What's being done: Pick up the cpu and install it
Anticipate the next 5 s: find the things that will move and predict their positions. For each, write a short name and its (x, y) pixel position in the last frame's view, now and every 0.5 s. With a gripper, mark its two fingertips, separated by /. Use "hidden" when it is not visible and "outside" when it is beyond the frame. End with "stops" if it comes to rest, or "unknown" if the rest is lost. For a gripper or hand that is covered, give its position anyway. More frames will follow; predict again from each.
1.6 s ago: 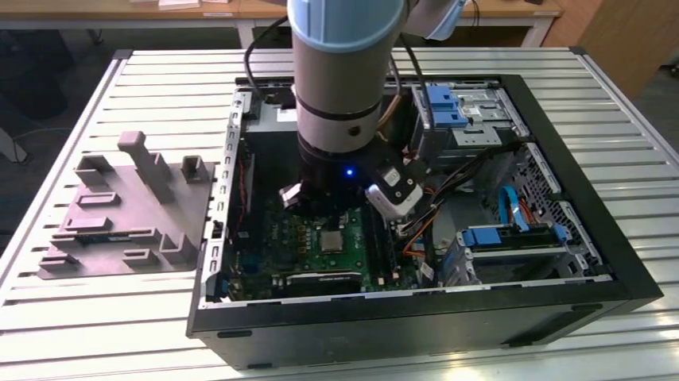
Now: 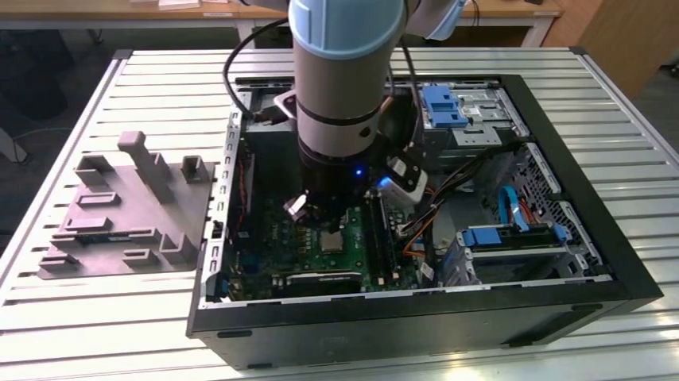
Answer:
gripper: (335, 231)/(334, 231) (335, 231)/(334, 231) (335, 231)/(334, 232) (335, 231)/(335, 232) (339, 223)/(339, 223) (341, 223)/(341, 223) (341, 223)/(341, 223) (341, 221)/(341, 221) (342, 218)/(341, 218) (348, 216)/(348, 217) (358, 209)/(358, 210)

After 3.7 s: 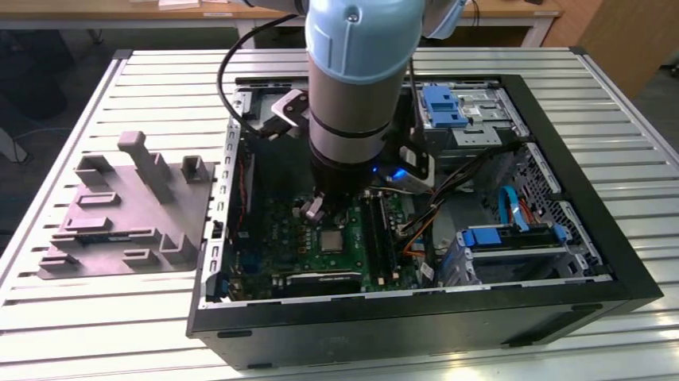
gripper: (341, 218)/(340, 218) (343, 218)/(342, 218) (352, 214)/(352, 214) (361, 205)/(361, 205) (362, 201)/(362, 201) (362, 197)/(362, 197) (362, 195)/(362, 195) (362, 192)/(362, 192) stops

